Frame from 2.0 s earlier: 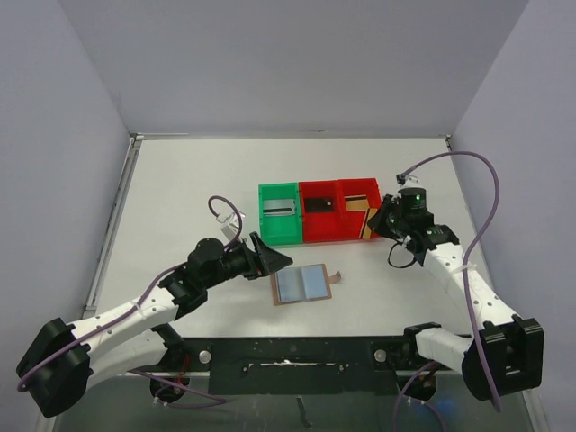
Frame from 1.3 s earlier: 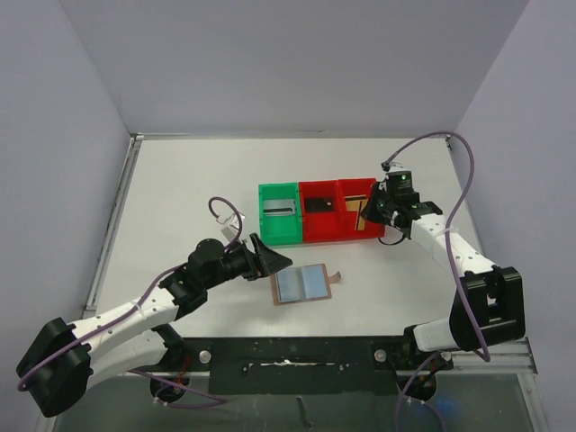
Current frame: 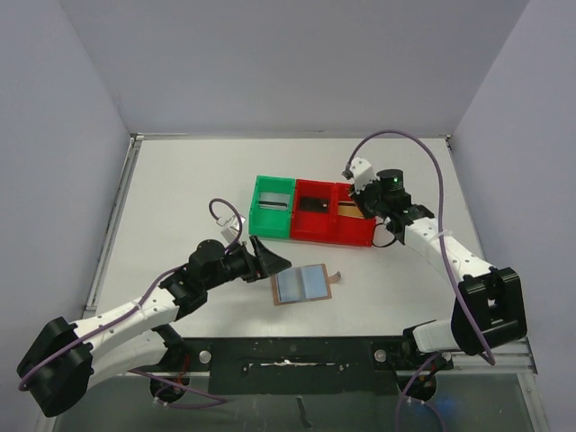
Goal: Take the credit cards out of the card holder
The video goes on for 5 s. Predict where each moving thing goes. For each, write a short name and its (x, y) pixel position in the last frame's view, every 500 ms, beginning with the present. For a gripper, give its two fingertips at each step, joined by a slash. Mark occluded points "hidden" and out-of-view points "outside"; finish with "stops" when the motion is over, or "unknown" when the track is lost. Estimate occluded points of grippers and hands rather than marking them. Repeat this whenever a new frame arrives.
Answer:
robot's left gripper: (279, 266)/(290, 263) (275, 267)/(287, 264) (270, 266)/(282, 262) (266, 263)/(279, 260) (266, 263)/(278, 259) (266, 264)/(278, 260) (265, 264)/(278, 260) (264, 261)/(276, 257) (253, 261)/(268, 253) (247, 260)/(262, 252) (245, 262)/(260, 253)
robot's right gripper: (357, 201)/(357, 201) (357, 207)/(357, 207) (354, 205)/(354, 205) (353, 203)/(353, 202) (354, 207)/(355, 204) (354, 209)/(355, 204) (351, 202)/(353, 197) (360, 186)/(385, 175) (364, 195)/(391, 199) (315, 249)/(337, 252) (283, 266)/(311, 265)

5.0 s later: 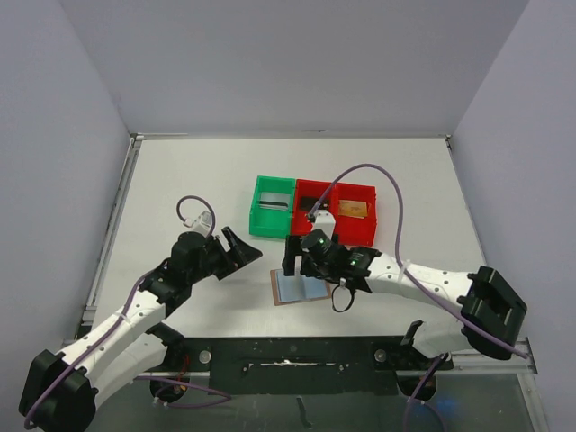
robot's left gripper: (246, 262)/(261, 253) (245, 261)/(259, 252) (243, 262)/(258, 253) (244, 265)/(258, 255) (246, 267)/(260, 257) (272, 278)/(283, 272) (288, 285)/(299, 280) (294, 287)/(304, 282) (299, 285)/(305, 282) (292, 290)/(299, 287) (297, 289)/(301, 287)
robot's right gripper: (284, 263)/(312, 262) (284, 276)/(305, 275) (278, 278)/(294, 276) (277, 282)/(295, 280) (287, 280)/(292, 280) (294, 278)/(297, 280) (294, 278)/(297, 279) (295, 276)/(300, 279) stops

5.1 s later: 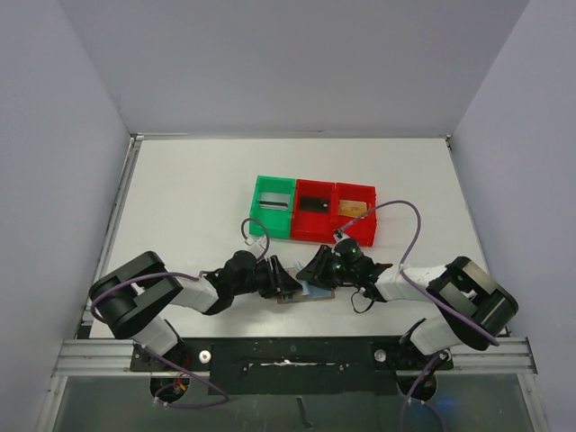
robot's left gripper: (297, 289)/(302, 287) (301, 292)/(306, 291) (307, 291)/(311, 291) (316, 284)/(321, 283) (314, 282)/(320, 282) (269, 280)/(276, 278) (255, 278)/(264, 275) (255, 278)/(263, 275) (262, 282)/(270, 280) (281, 285)/(288, 283) (290, 288)/(293, 287)
robot's right gripper: (298, 276)/(302, 279) (297, 279)/(302, 281) (299, 276)/(309, 281) (329, 258)/(344, 268) (330, 262)/(341, 269) (301, 269)/(311, 272) (280, 276)/(299, 276) (281, 282)/(300, 281) (287, 278)/(301, 280) stops

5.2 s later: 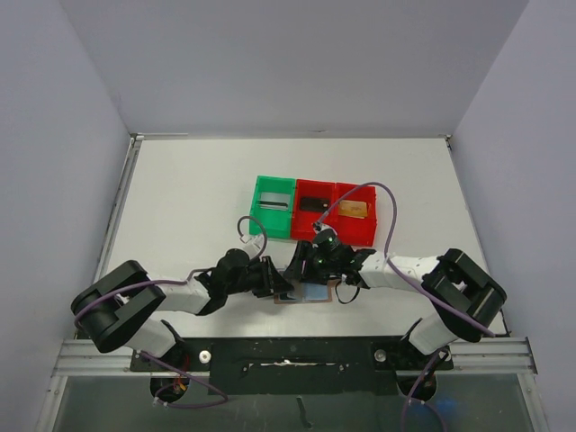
gold credit card: (297, 286) (299, 285) (300, 283) hidden (314, 285) stops
robot's left gripper: (292, 288)/(294, 288) (290, 285)/(290, 285) (300, 281)/(307, 281) (311, 289)/(319, 290) (313, 292)/(321, 293) (307, 288)/(315, 289) (301, 283)/(309, 282) (305, 289)/(310, 287) (312, 289)/(313, 289) stops
robot's right gripper: (285, 276)/(298, 280) (291, 267)/(313, 272) (319, 263)/(341, 273) (321, 264)/(342, 275) (320, 263)/(339, 273) (322, 267)/(330, 271) (322, 275)/(326, 277) (325, 282)/(328, 284) stops

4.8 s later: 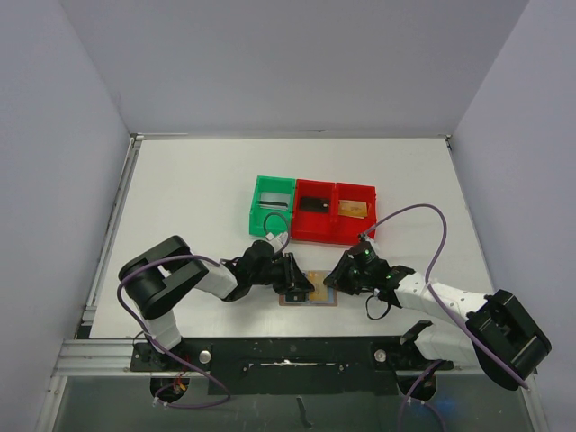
gold credit card: (317, 287) (316, 287) (314, 288) (315, 288) (315, 288) (314, 288) (313, 288) (312, 288) (312, 288) (311, 288) (302, 286)
robot's right gripper: (325, 282)/(328, 284) (325, 283)/(328, 284) (325, 282)/(328, 284) (318, 279)/(323, 281) (320, 282)/(325, 284) (320, 281)/(325, 284) (320, 282)/(325, 284) (306, 273)/(313, 276) (316, 283)/(323, 286) stops

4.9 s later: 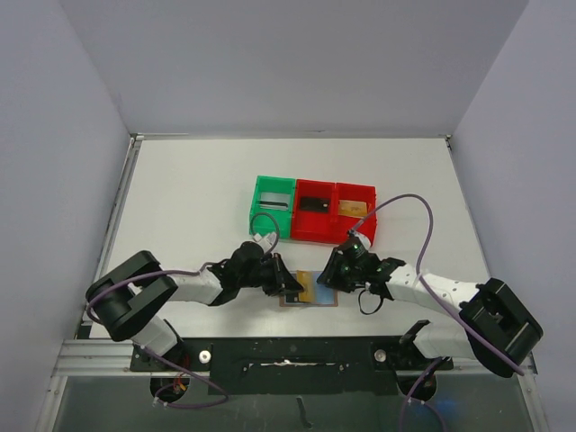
gold credit card: (305, 287) (291, 284) (283, 279) (280, 275) (283, 265) (295, 262) (298, 261) (301, 261) (303, 260) (307, 258) (347, 220)
robot's left gripper: (304, 289)/(304, 289) (290, 286)/(290, 286) (280, 280)/(280, 280) (279, 280)/(279, 280) (281, 269)/(281, 269) (292, 265)/(292, 265) (299, 265)/(299, 265) (299, 265)/(299, 265) (299, 265)/(299, 265) (299, 267)/(300, 267) (281, 261)/(290, 262)
robot's right gripper: (319, 281)/(325, 284) (310, 272)/(316, 274) (303, 281)/(309, 282) (304, 260)/(319, 263) (324, 244)/(344, 248) (328, 239)/(339, 241) (308, 254)/(313, 254) (308, 257)/(309, 256) (308, 261)/(308, 261) (308, 260)/(308, 260) (351, 221)/(351, 221)

